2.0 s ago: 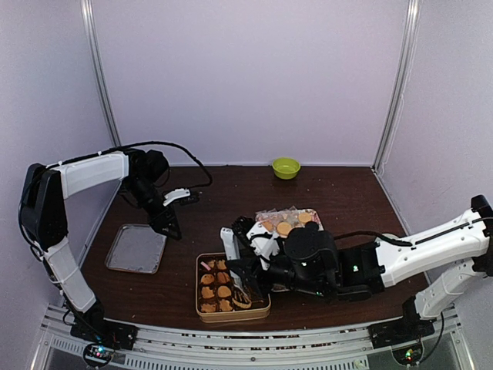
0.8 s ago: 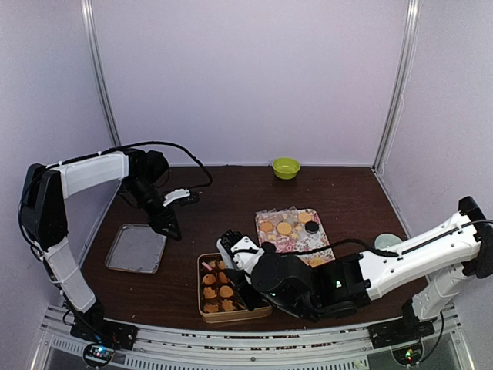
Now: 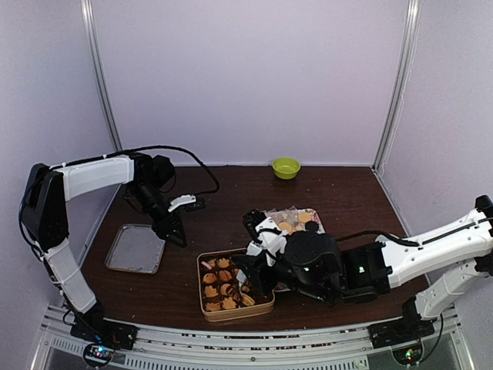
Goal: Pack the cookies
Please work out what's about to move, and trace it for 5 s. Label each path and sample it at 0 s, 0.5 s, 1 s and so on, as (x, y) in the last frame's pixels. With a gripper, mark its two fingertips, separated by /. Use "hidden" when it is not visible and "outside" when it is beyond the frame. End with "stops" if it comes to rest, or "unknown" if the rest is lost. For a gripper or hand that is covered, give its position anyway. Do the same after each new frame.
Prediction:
metal tongs: (246, 270) (254, 259) (257, 263) (258, 266) (256, 268) (267, 242) (278, 211) (274, 197) (267, 198) (272, 198) (277, 206)
robot's left gripper: (185, 239)/(185, 246) (186, 241)/(187, 248) (187, 241)/(187, 248) (187, 241)/(187, 248) (186, 241)/(187, 248) (186, 241)/(186, 248) (179, 235)/(181, 243) (174, 231)/(177, 240) stops
robot's right gripper: (233, 258)/(245, 248) (243, 244)/(251, 238) (244, 252)/(253, 244) (245, 254)/(252, 247) (241, 259)/(247, 253) (253, 231)/(261, 225) (278, 189)/(286, 185) (264, 178)/(275, 174) (260, 182)/(270, 179) (264, 185)/(273, 183) (272, 174)/(281, 171)

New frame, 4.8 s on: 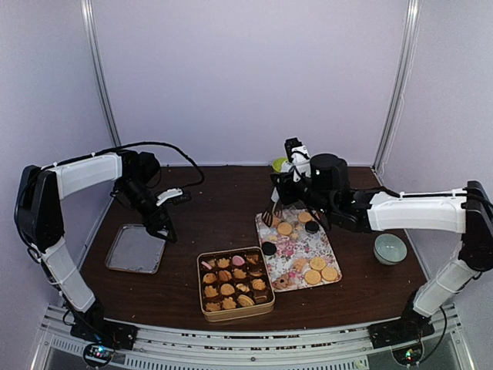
metal tongs: (280, 194) (272, 231) (266, 264) (266, 264) (270, 264) (271, 263) (282, 248) (294, 233) (304, 220) stops
orange swirl cookie: (273, 220) (266, 259) (261, 294) (262, 297) stops
robot's left gripper: (172, 230)/(175, 241) (172, 229)/(176, 241) (170, 226)/(175, 240) (170, 223)/(175, 238) (169, 225)/(175, 240) (169, 225)/(174, 240) (169, 225)/(174, 240) (169, 225)/(174, 240) (169, 226)/(174, 241) (146, 224)/(156, 241) (116, 209)/(133, 225)
robot's right gripper: (271, 176)/(280, 173) (254, 232)/(262, 225) (253, 247)/(262, 240) (254, 249)/(265, 240) (259, 246)/(268, 238) (257, 247)/(266, 239) (255, 251)/(262, 244) (258, 241)/(269, 231) (301, 196)/(312, 195) (310, 194)/(321, 200) (306, 202)/(319, 210)

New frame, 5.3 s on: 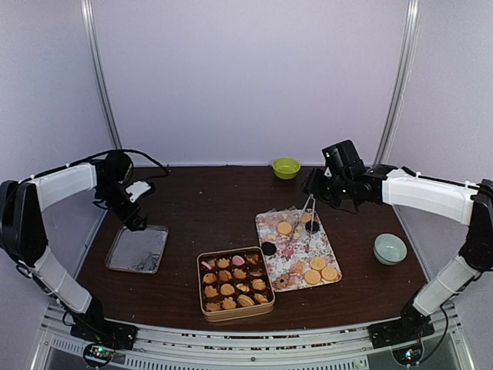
gold cookie tin: (235, 284) (235, 284) (235, 284) (235, 284) (229, 263) (226, 254) stops
bear-print tin lid: (137, 249) (136, 249) (151, 239) (154, 228) (156, 221) (170, 225) (185, 240) (182, 256) (183, 291) (187, 305) (187, 305)
round golden cookie: (245, 301) (245, 301) (245, 301) hidden (234, 268) (234, 268) (234, 268) (234, 268) (234, 268) hidden (234, 268)
orange swirl cookie: (260, 298) (260, 298) hidden hidden hidden (248, 267) stops
robot's left gripper: (129, 212)/(145, 228) (157, 242)/(165, 251) (169, 248)/(169, 248) (165, 235)/(165, 235) (161, 212)/(161, 212) (165, 226)/(165, 227) (173, 240)/(172, 242) (173, 241)/(172, 241) (172, 244)/(170, 245) (164, 249)/(162, 263) (167, 242)/(166, 260)
robot's right gripper: (300, 186)/(315, 194) (270, 226)/(286, 222) (260, 310)/(264, 303) (250, 322)/(252, 317) (222, 281)/(226, 275) (237, 218)/(253, 183) (222, 229)/(220, 192) (207, 264)/(202, 236) (195, 250)/(195, 238) (218, 250)/(237, 221) (235, 290)/(253, 278)

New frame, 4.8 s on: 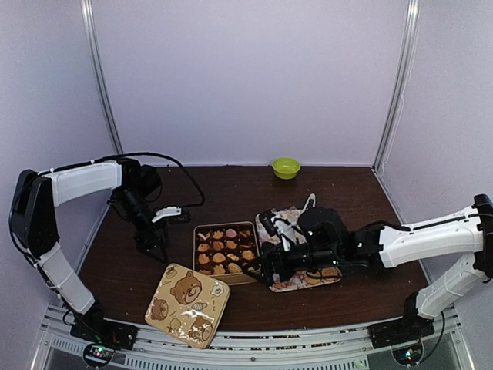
bear-print tin lid: (187, 305) (187, 305) (186, 305) (184, 305) (201, 280) (213, 263) (207, 261) (179, 282) (164, 300) (163, 306) (163, 306)
robot's left gripper: (168, 246)/(166, 263) (161, 252)/(160, 272) (154, 262)/(152, 286) (158, 266)/(156, 291) (162, 248)/(161, 273) (159, 229)/(161, 254) (149, 210)/(156, 235) (151, 250)/(154, 269) (154, 252)/(158, 270) (146, 251)/(149, 271) (140, 261)/(143, 279)
robot's right gripper: (242, 271)/(261, 258) (221, 297)/(238, 290) (205, 312)/(222, 306) (202, 300)/(209, 299) (213, 257)/(215, 257) (236, 225)/(237, 226) (247, 227)/(250, 230) (256, 223)/(266, 227) (223, 271)/(237, 268) (202, 300)/(217, 289) (209, 333)/(208, 305)

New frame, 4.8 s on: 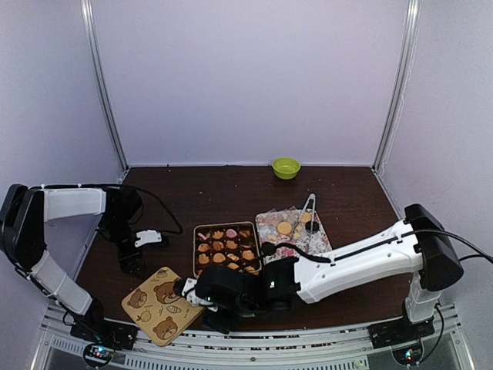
gold cookie tin: (226, 254) (226, 254) (226, 254) (226, 254) (226, 254) (226, 254) (226, 249) (223, 227) stops
round golden cookie: (234, 268) (234, 268) (234, 268) (234, 268) (234, 268) (234, 268) (234, 268) hidden hidden (226, 235) (226, 235)
orange swirl cookie: (248, 267) (248, 267) (248, 267) (248, 267) (248, 267) (248, 267) (248, 267) hidden hidden (239, 237) (239, 237)
robot's left gripper: (141, 258)/(143, 278) (141, 261)/(145, 278) (143, 262)/(146, 280) (148, 262)/(150, 280) (153, 267)/(155, 283) (146, 269)/(147, 284) (139, 260)/(141, 276) (138, 269)/(140, 285) (136, 268)/(138, 284) (138, 269)/(138, 285) (147, 270)/(147, 286)
robot's right gripper: (203, 320)/(211, 295) (213, 336)/(204, 311) (192, 342)/(178, 320) (173, 335)/(161, 317) (168, 300)/(159, 284) (195, 299)/(188, 282) (221, 298)/(217, 277) (208, 243)/(208, 223) (220, 306)/(214, 279) (201, 338)/(191, 314) (191, 333)/(180, 313)

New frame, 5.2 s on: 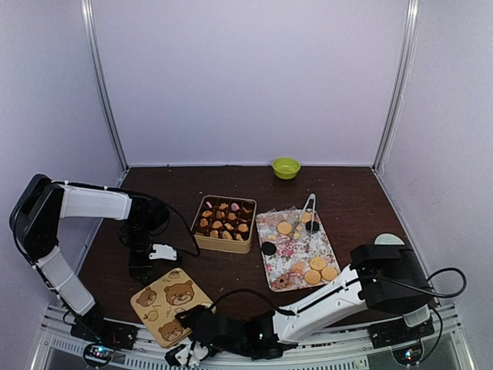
bear-print tin lid: (173, 307) (191, 287) (188, 281) (194, 264) (199, 233) (209, 224) (219, 215) (217, 221) (211, 223) (206, 224) (206, 224)
robot's left gripper: (148, 269)/(147, 286) (166, 270)/(164, 285) (165, 269)/(163, 285) (137, 181)/(143, 205) (136, 202)/(143, 223) (160, 206)/(166, 223) (178, 202)/(184, 219) (179, 207)/(182, 226) (179, 212)/(181, 232) (186, 201)/(187, 221) (156, 224)/(154, 246)
robot's right gripper: (190, 331)/(178, 312) (219, 279)/(212, 265) (208, 276)/(206, 273) (211, 259)/(210, 256) (212, 220)/(211, 218) (228, 203)/(228, 201) (233, 214)/(232, 207) (239, 224)/(238, 215) (240, 225)/(240, 216) (243, 224)/(243, 217) (245, 223)/(245, 217)

